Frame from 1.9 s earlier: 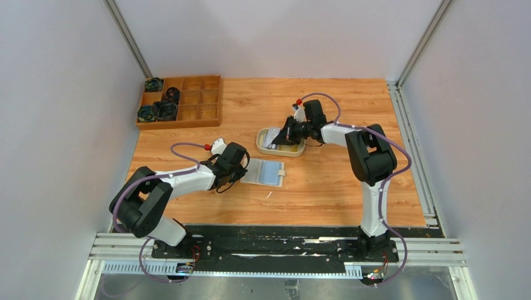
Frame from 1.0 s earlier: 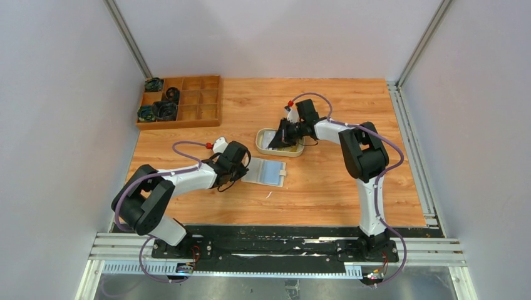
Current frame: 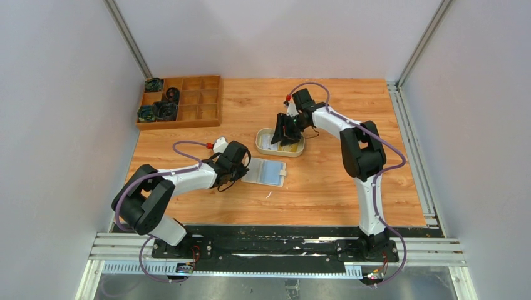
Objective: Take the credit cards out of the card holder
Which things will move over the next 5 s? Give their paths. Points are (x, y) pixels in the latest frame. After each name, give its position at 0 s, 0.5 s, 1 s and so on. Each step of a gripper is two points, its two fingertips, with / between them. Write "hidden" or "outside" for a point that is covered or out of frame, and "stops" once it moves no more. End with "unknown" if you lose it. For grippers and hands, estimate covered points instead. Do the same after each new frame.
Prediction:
beige and blue card holder: (263, 172) (263, 172) (263, 172) (263, 173) (265, 173) (265, 167) (258, 157) (250, 149) (247, 133) (252, 122) (251, 116)
robot's left gripper: (243, 171)/(243, 171) (243, 171)/(243, 171) (243, 171)/(243, 171) (244, 171)/(244, 171) (246, 167)/(246, 167) (252, 155)/(253, 155) (250, 146)/(250, 146) (243, 138)/(243, 138) (240, 122)/(241, 121) (244, 111)/(244, 111) (245, 105)/(245, 105)
robot's right gripper: (272, 143)/(281, 145) (272, 143)/(280, 145) (272, 142)/(282, 143) (272, 142)/(282, 142) (262, 129)/(277, 127) (266, 152)/(282, 148) (269, 141)/(287, 136) (263, 136)/(278, 131) (257, 125)/(263, 120) (262, 119)/(261, 118) (261, 115)/(258, 116)

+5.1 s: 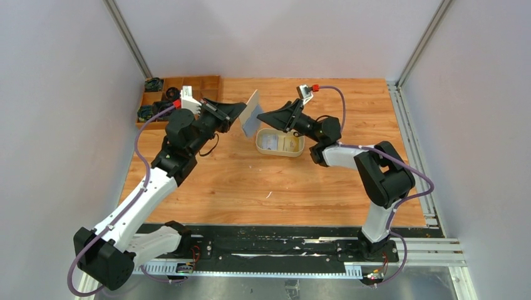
beige and blue card holder: (251, 115) (232, 164) (218, 169) (218, 169) (225, 164) (233, 161) (237, 158) (238, 153) (236, 146) (236, 106) (241, 96)
gold credit card: hidden hidden (218, 169) (218, 169) (225, 164) (233, 161) (237, 158) (240, 153) (238, 146) (241, 106) (249, 96)
robot's left gripper: (244, 104)/(244, 104) (242, 105)/(242, 105) (194, 156)/(201, 149) (190, 197)/(203, 184) (202, 176)/(213, 165) (214, 172)/(222, 163) (219, 168)/(226, 160) (225, 161)/(227, 155) (224, 149)/(224, 149) (225, 106)/(225, 106) (229, 99)/(229, 99)
robot's right gripper: (261, 114)/(258, 115) (260, 109)/(256, 109) (261, 132)/(267, 129) (261, 145)/(269, 141) (259, 150)/(267, 146) (258, 151)/(265, 149) (258, 152)/(264, 149) (258, 153)/(264, 150) (258, 154)/(264, 152) (247, 124)/(250, 121) (251, 101)/(249, 98)

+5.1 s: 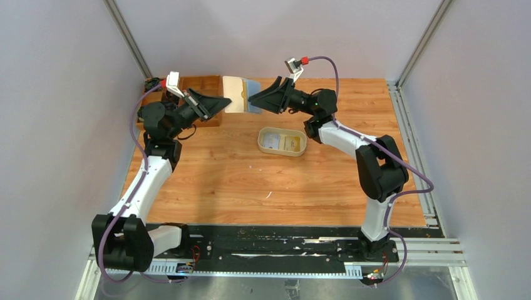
beige and blue card holder: (242, 95) (244, 95) (245, 94) (246, 93) (246, 93) (246, 94) (246, 94) (247, 94) (247, 94) (246, 94) (231, 97)
robot's right gripper: (251, 101)/(249, 98) (252, 97)/(248, 95) (249, 96)/(246, 95) (247, 94)/(246, 94) (246, 94)/(246, 94) (245, 94)/(245, 94) (245, 94)/(245, 94) (245, 94)/(245, 94) (245, 94)/(245, 94) (246, 94)/(246, 94) (259, 101)/(259, 101)

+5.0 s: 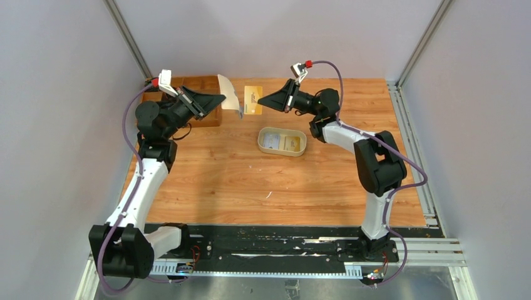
beige and blue card holder: (231, 96) (231, 106) (236, 128) (247, 147) (258, 157) (265, 163) (267, 166) (261, 164) (262, 168) stops
gold credit card: (253, 100) (272, 117) (287, 142) (290, 143) (291, 142) stops
robot's left gripper: (224, 96)/(224, 96) (223, 104)/(223, 103) (228, 125)/(228, 125) (241, 147)/(241, 147) (249, 153)/(249, 153) (255, 155)/(255, 155) (253, 165)/(253, 165) (242, 168)/(243, 168) (236, 168)/(246, 166) (227, 170)/(241, 168) (226, 169)/(240, 167)
robot's right gripper: (259, 100)/(259, 100) (279, 116)/(279, 116) (291, 143)/(291, 143) (293, 141)/(293, 141) (297, 140)/(297, 140) (297, 141)/(297, 141) (298, 139)/(303, 141) (304, 133)/(312, 136) (307, 137)/(313, 138) (307, 143)/(311, 144) (307, 143)/(309, 143)

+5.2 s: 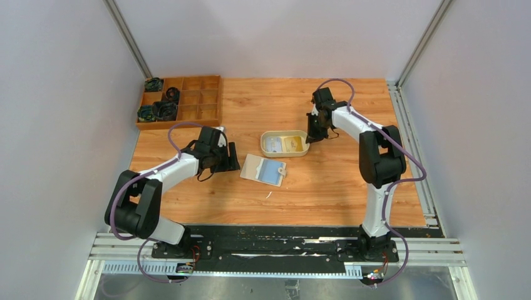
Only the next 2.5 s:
robot's left gripper: (225, 169)/(240, 167) (225, 168)/(240, 166) (221, 163)/(241, 160) (215, 141)/(238, 139) (206, 128)/(231, 127) (204, 125)/(229, 125)
robot's right gripper: (307, 142)/(309, 142) (306, 138)/(307, 138) (300, 131)/(308, 132) (295, 110)/(308, 111) (304, 116)/(320, 116) (308, 117)/(326, 117)

